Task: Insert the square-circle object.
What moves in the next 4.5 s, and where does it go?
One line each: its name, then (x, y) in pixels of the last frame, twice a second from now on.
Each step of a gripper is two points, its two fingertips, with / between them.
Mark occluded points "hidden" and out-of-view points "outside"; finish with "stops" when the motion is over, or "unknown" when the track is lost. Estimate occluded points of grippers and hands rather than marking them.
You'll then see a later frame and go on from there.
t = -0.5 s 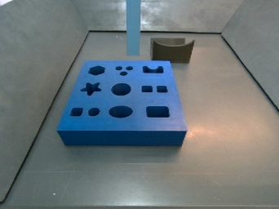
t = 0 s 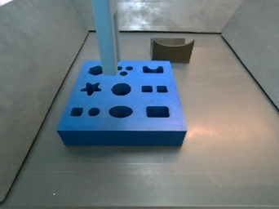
light blue square-circle peg: (107, 30) (98, 38) (89, 46) (86, 52) (87, 61) (80, 69) (79, 72) (78, 72) (71, 73) (72, 72)
robot gripper: outside outside (89, 39)/(81, 33) (87, 43)/(82, 36) (83, 53)/(82, 45) (72, 62)/(75, 53) (71, 66)/(74, 57) (70, 66)/(72, 57) (61, 68)/(65, 58) (64, 67)/(67, 58)

